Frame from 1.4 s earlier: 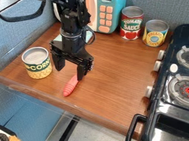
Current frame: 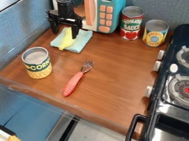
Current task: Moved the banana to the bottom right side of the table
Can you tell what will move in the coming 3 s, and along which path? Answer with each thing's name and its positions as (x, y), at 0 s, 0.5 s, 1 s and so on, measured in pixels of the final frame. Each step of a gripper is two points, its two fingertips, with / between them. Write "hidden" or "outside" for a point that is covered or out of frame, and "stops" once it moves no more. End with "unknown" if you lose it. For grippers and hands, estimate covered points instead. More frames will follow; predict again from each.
yellow toy banana: (68, 39) (65, 40) (64, 38) (80, 51) (94, 78) (97, 94) (97, 95)
black robot gripper: (56, 34)/(74, 39) (58, 39)/(73, 43) (59, 39)/(72, 42) (75, 52)/(89, 56) (89, 79)/(104, 85) (90, 95)/(106, 102) (87, 84)/(109, 94)

